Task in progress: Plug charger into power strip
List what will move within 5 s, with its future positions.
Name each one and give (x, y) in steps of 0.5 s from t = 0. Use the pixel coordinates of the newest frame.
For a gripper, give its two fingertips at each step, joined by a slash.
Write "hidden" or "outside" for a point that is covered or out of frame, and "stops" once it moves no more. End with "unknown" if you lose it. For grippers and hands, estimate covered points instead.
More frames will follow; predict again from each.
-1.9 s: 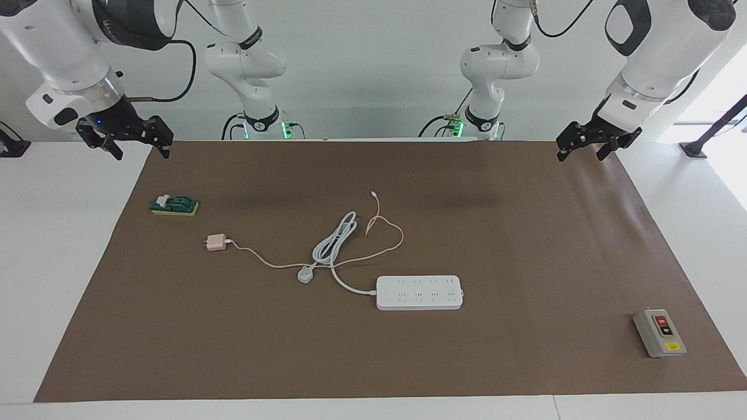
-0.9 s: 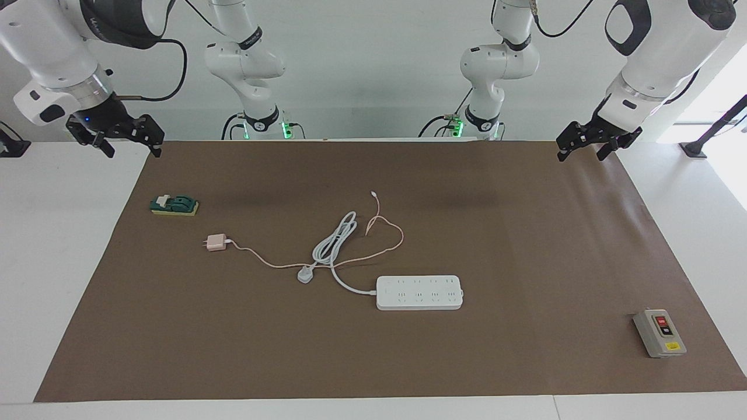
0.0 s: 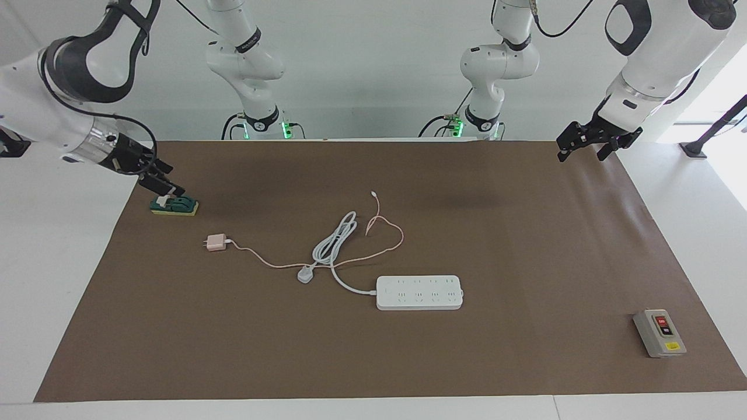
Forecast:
pink charger with cable: (216, 243) (216, 243) (216, 243) (216, 243) (216, 243) (216, 243) (216, 245) (237, 242) (261, 239) (314, 227) (371, 216)
robot's left gripper: (563, 157)/(600, 156) (563, 158)/(599, 156) (562, 158)/(599, 156) (560, 158)/(597, 157) (562, 161)/(599, 159) (560, 164)/(594, 164) (534, 176)/(558, 183) (495, 183)/(505, 199) (466, 182)/(465, 200) (444, 191)/(440, 211) (435, 196)/(430, 214)
robot's right gripper: (171, 172)/(182, 193) (200, 196)/(199, 221) (213, 216)/(210, 242) (215, 225)/(211, 251) (218, 232)/(213, 258) (221, 236)/(217, 258) (222, 241)/(220, 254) (229, 242)/(226, 256) (263, 235)/(262, 251) (318, 222)/(317, 239) (377, 210)/(378, 225)

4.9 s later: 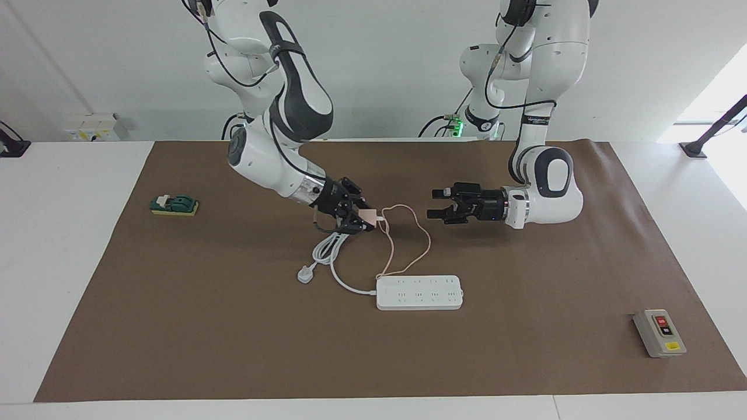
pink charger with cable: (368, 217) (387, 209) (404, 203) (404, 203) (405, 203) (406, 203) (406, 203) (406, 203) (406, 203) (409, 206) (448, 208)
robot's left gripper: (435, 196)/(430, 214) (437, 200)/(431, 218) (434, 202)/(430, 221) (423, 201)/(420, 220) (414, 197)/(412, 217) (413, 194)/(412, 215) (414, 198)/(413, 218) (414, 198)/(413, 218) (409, 201)/(409, 213) (409, 203)/(409, 210) (445, 209)/(447, 214)
robot's right gripper: (369, 213)/(369, 229) (402, 201)/(404, 216) (406, 199)/(408, 214) (406, 199)/(408, 214) (406, 199)/(408, 214) (406, 199)/(408, 213) (408, 198)/(410, 213) (408, 198)/(410, 213) (408, 198)/(410, 213) (408, 197)/(410, 215) (404, 191)/(407, 219)

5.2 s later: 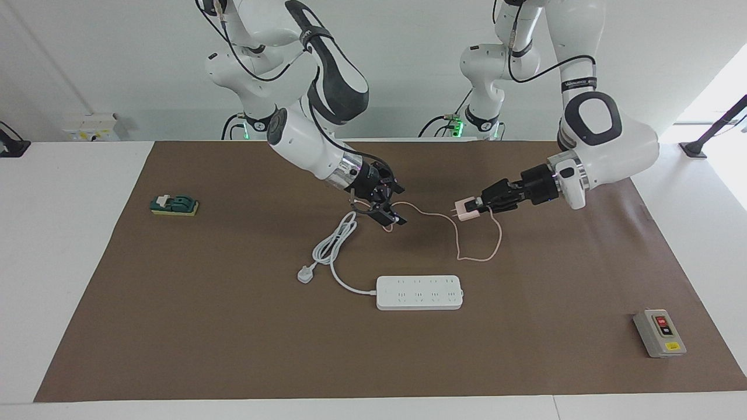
pink charger with cable: (467, 209) (513, 186) (540, 193) (531, 199) (516, 211) (487, 240) (470, 267) (464, 279) (461, 282) (457, 283) (454, 278)
robot's left gripper: (470, 208)/(473, 211) (513, 185)/(521, 186) (539, 193)/(548, 191) (538, 203)/(545, 198) (528, 209)/(530, 200) (485, 241)/(486, 231) (474, 273)/(472, 262) (469, 285)/(466, 274) (465, 289)/(462, 278) (461, 288)/(458, 277) (458, 282)/(456, 272)
robot's right gripper: (402, 192)/(404, 221) (367, 196)/(364, 226) (311, 186)/(307, 216) (247, 173)/(256, 196) (196, 174)/(225, 184) (151, 164)/(191, 165) (131, 156)/(175, 154) stops

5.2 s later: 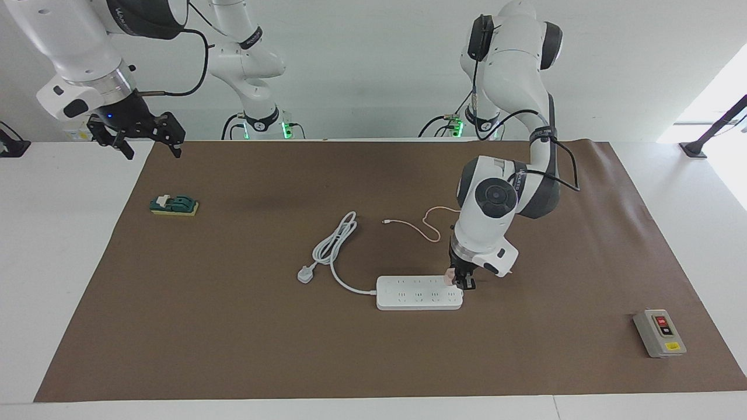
robot's left gripper: (458, 282)/(455, 271) (458, 282)/(455, 271) (457, 281)/(454, 271) (456, 282)/(453, 272) (455, 282)/(453, 272) (454, 282)/(452, 272) (454, 282)/(452, 272) (462, 288)/(458, 262) (498, 270)/(496, 237) (562, 248)/(572, 220) (604, 221)/(629, 203)

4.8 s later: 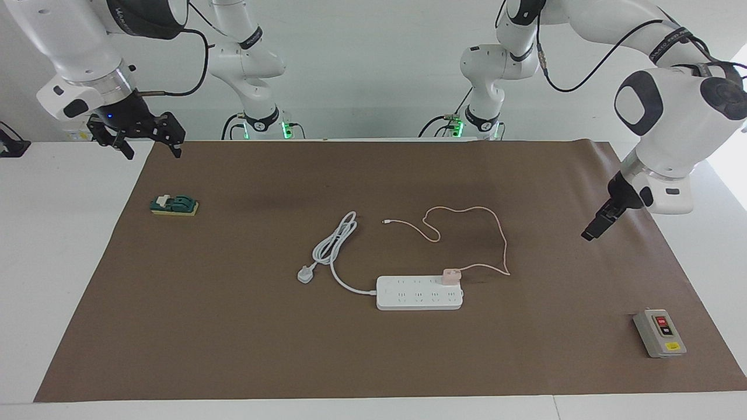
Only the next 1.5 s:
robot's left gripper: (588, 235)/(607, 212) (610, 199)/(641, 188) (599, 162)/(634, 156) (590, 161)/(626, 156)

